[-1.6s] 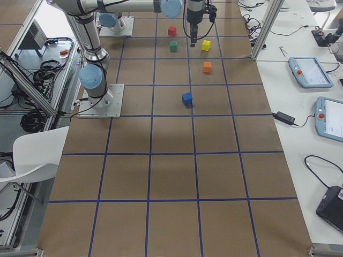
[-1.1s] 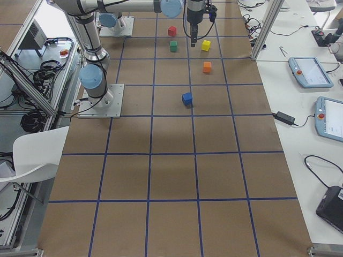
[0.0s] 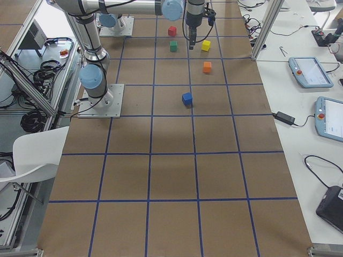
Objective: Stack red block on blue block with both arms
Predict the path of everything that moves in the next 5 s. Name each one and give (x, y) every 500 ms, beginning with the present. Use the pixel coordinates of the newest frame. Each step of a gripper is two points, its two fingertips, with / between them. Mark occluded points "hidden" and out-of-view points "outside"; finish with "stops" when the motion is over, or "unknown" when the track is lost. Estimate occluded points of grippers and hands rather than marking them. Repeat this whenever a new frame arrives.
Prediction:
robot's left gripper: outside outside outside outside outside outside/(174, 3) (179, 11)/(173, 16) (179, 18)/(173, 24) (180, 21)/(174, 27) (177, 24)/(171, 30) (175, 25)/(169, 31)

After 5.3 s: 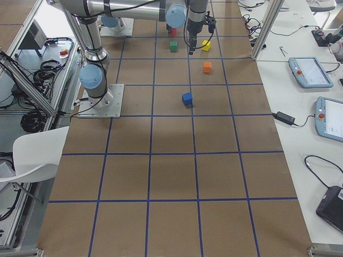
red block: (172, 32) hidden hidden hidden hidden (189, 51) (187, 55) (185, 58) stops
robot's left gripper: (174, 26)/(169, 31) (177, 24)/(174, 28) (184, 17)/(183, 21) (189, 23)/(189, 27) (190, 37)/(191, 42) (188, 49)/(189, 54) (186, 51)/(186, 56) (188, 45)/(188, 54) (188, 27)/(189, 35) (190, 4)/(191, 12) outside/(187, 1)

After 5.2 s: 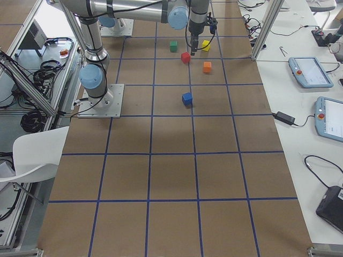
red block: (185, 58) (185, 58) (185, 58) (185, 58) (185, 58) (185, 58) (187, 57) (188, 55) (190, 54) (190, 62) (185, 71)
robot's right gripper: (192, 44)/(192, 55) (192, 44)/(192, 55) (191, 41)/(193, 52) (187, 41)/(190, 50) (187, 46)/(190, 55) (185, 48)/(188, 57) (183, 52)/(185, 61) (184, 54)/(185, 60) (187, 51)/(188, 56) (187, 58)/(188, 63) (182, 68)/(184, 74)

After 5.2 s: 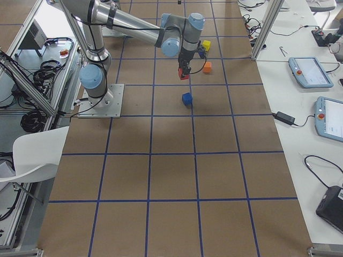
red block: (183, 74) (184, 80) (185, 85) (186, 89) (187, 92) stops
robot's right gripper: (180, 71)/(182, 77) (180, 78)/(182, 84) (180, 82)/(184, 88) (183, 88)/(186, 94) (182, 89)/(185, 95) (184, 90)/(187, 96) (183, 90)/(187, 97) (183, 87)/(188, 98) (184, 81)/(190, 92) (186, 56)/(190, 67) (186, 37)/(189, 47)

